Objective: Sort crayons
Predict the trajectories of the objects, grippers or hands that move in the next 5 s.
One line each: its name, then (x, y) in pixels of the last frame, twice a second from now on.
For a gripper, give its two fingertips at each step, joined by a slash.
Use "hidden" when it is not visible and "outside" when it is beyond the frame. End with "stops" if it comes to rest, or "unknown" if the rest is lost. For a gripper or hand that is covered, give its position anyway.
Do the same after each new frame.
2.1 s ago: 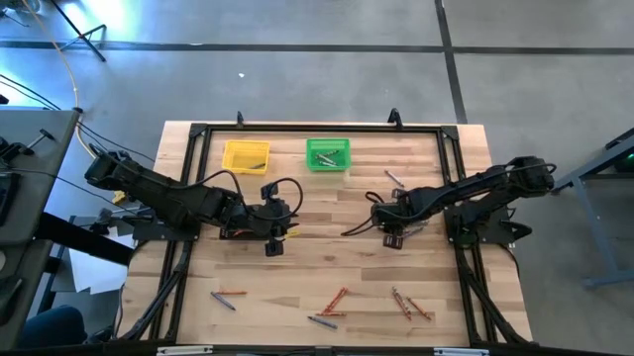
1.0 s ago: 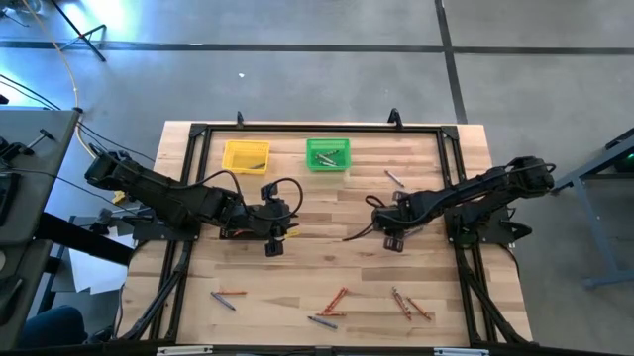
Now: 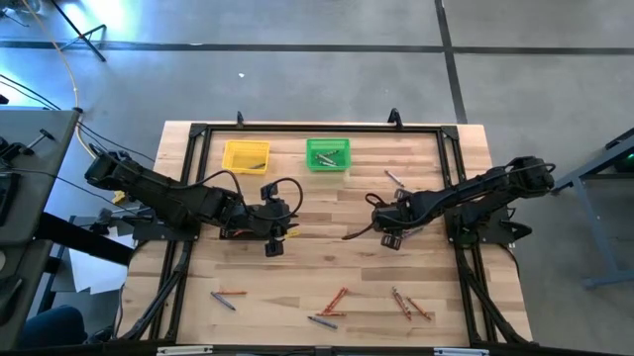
robot's right gripper: (387, 225)/(389, 218) (387, 226)/(389, 219) (387, 228)/(389, 221) (383, 232)/(385, 225) (377, 239)/(378, 232) (385, 236)/(386, 229) (386, 233)/(388, 226) (388, 235)/(390, 228) (389, 235)/(391, 229) (387, 232)/(387, 231) (356, 219)/(356, 218)

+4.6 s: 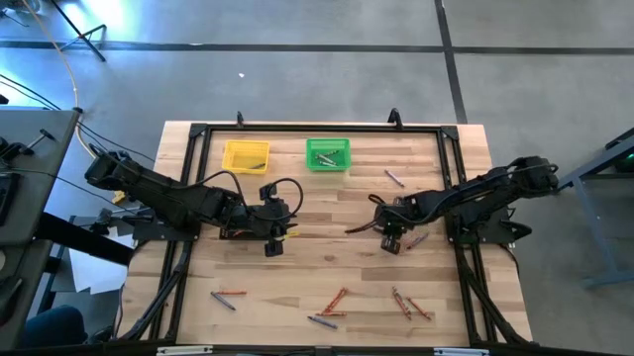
blue crayon: (418, 241) (422, 246) (426, 251) stops
robot's left gripper: (297, 218)/(297, 224) (293, 214)/(294, 220) (293, 192)/(296, 197) (308, 187)/(310, 193) (318, 197)/(319, 206) (332, 195)/(333, 207) (333, 196)/(334, 201) (332, 195)/(332, 195) (269, 152)/(269, 152) (254, 152)/(254, 152) (253, 157)/(255, 158)
robot's right gripper: (384, 231)/(385, 231) (351, 213)/(351, 213) (328, 186)/(328, 185) (322, 184)/(322, 184) (322, 190)/(322, 190) (322, 193)/(322, 193) (322, 194)/(322, 193) (322, 197)/(322, 190) (343, 187)/(347, 177) stops

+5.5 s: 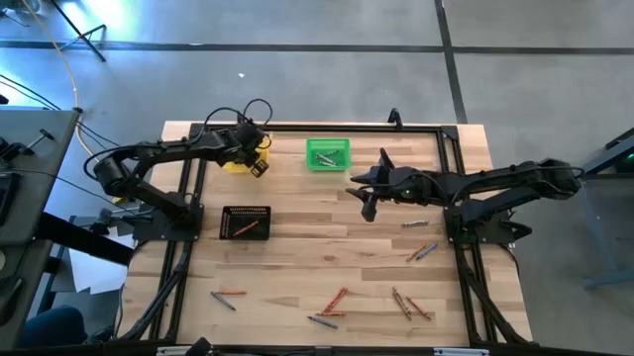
gray crayon: (415, 223) (415, 223) hidden hidden hidden hidden hidden hidden hidden hidden (335, 160)
robot's left gripper: (252, 151)/(255, 155) (290, 162)/(292, 166) (311, 188)/(311, 193) (311, 184)/(311, 189) (310, 185)/(311, 191) (310, 186)/(310, 191) (310, 186)/(310, 192) (308, 189)/(308, 195) (301, 191)/(301, 196) (300, 186)/(301, 191) (300, 185)/(301, 190)
robot's right gripper: (348, 189)/(351, 180) (404, 214)/(410, 207) (415, 228)/(419, 220) (410, 223)/(414, 215) (408, 224)/(412, 217) (408, 227)/(412, 219) (408, 228)/(410, 224) (397, 222)/(397, 222) (363, 203)/(363, 203) (345, 149)/(345, 149) (331, 141)/(331, 141)

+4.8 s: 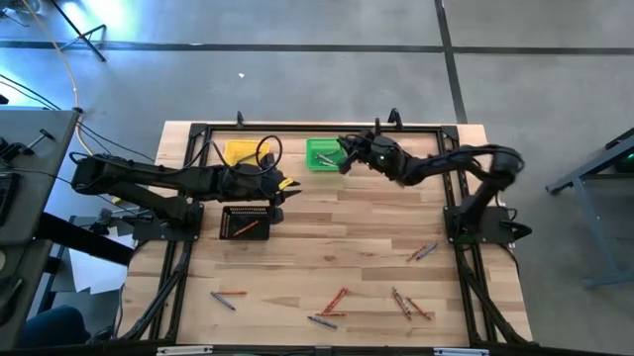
gray crayon: (338, 161) (330, 159) (325, 159) stops
robot's right gripper: (338, 140)/(338, 140) (326, 142)/(329, 139) (342, 152)/(348, 146) (390, 175)/(397, 170) (394, 176)/(401, 172) (394, 178)/(401, 175) (393, 184)/(400, 181) (393, 179)/(394, 179) (364, 152)/(364, 152) (329, 144)/(330, 144) (324, 149)/(325, 149)

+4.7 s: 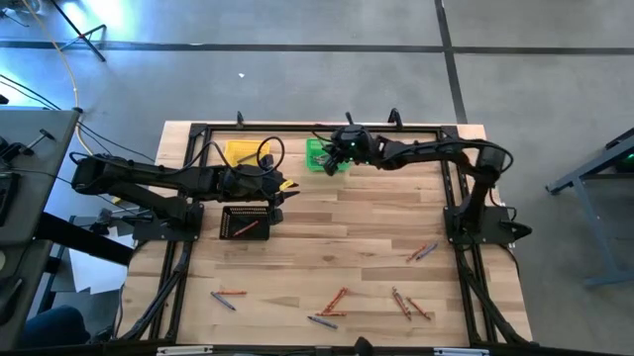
robot's left gripper: (299, 186)/(300, 191) (299, 186)/(300, 191) (297, 187)/(298, 192) (297, 187)/(298, 192) (298, 186)/(299, 192) (289, 161)/(291, 166) (276, 158)/(278, 162) (276, 162)/(278, 167) stops
robot's right gripper: (325, 148)/(325, 148) (324, 151)/(325, 149) (336, 160)/(340, 155) (399, 210)/(406, 206) (415, 238)/(423, 235) (415, 257)/(423, 256) (419, 260)/(428, 260) (423, 259)/(432, 259) (423, 251)/(431, 252) (414, 250)/(423, 251) (412, 248)/(420, 249)

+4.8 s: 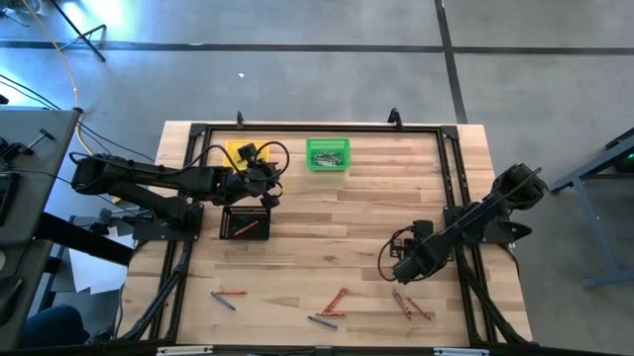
robot's left gripper: (279, 163)/(281, 168) (279, 163)/(281, 168) (279, 163)/(281, 168) (279, 163)/(281, 168) (276, 165)/(278, 169) (282, 185)/(284, 190) (283, 198)/(284, 203) (282, 198)/(284, 202) (291, 210)/(293, 215) (284, 220)/(285, 225) (277, 226)/(277, 230)
robot's right gripper: (413, 247)/(422, 247) (411, 250)/(419, 251) (409, 251)/(417, 251) (408, 252)/(410, 252) (403, 240)/(403, 240) (392, 208)/(392, 208) (392, 197)/(392, 197) (392, 184)/(392, 184) (393, 180)/(393, 180) (393, 186)/(393, 186) (393, 187)/(393, 187)

